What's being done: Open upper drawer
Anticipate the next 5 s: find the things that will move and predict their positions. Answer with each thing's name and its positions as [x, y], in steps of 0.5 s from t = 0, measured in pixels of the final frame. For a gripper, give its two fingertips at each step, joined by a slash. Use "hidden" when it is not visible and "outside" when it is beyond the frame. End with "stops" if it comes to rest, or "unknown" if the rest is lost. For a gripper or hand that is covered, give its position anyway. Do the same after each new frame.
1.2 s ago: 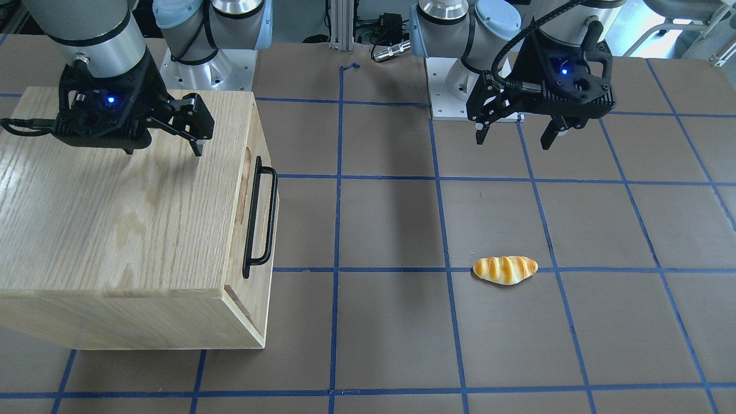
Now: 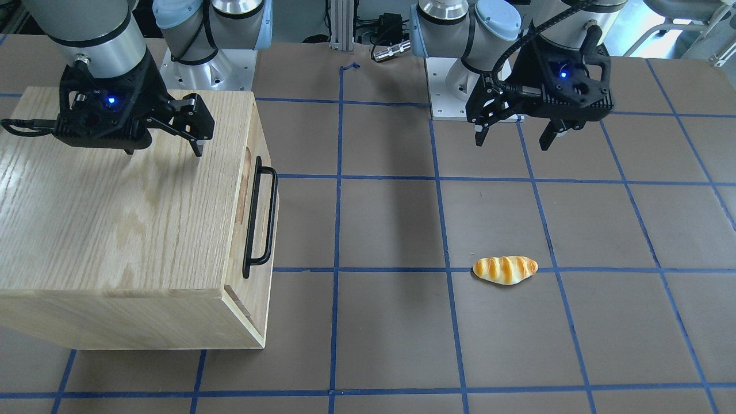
robot's left gripper: [539, 147]/[480, 144] [537, 156]/[479, 153] [493, 193]/[439, 193] [379, 224]/[326, 221] [321, 217]/[269, 211] [316, 218]/[265, 212] [315, 222]/[264, 216] stops

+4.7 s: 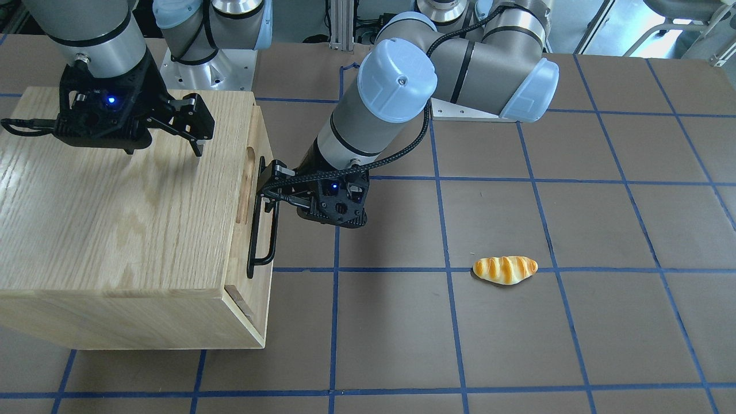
wooden upper drawer with black handle: [178, 214] [185, 214] [191, 214] [204, 214] [221, 214] [239, 214] [265, 214] [280, 214] [295, 214] [302, 214] [302, 214]
robot's left gripper: [319, 221]/[267, 211] [320, 224]/[269, 215] [327, 226]/[277, 216] [349, 233]/[299, 223] [368, 236]/[318, 227] [383, 237]/[333, 229] [409, 228]/[360, 219] [428, 225]/[380, 217] [443, 224]/[395, 215] [472, 188]/[421, 180] [536, 138]/[479, 134]

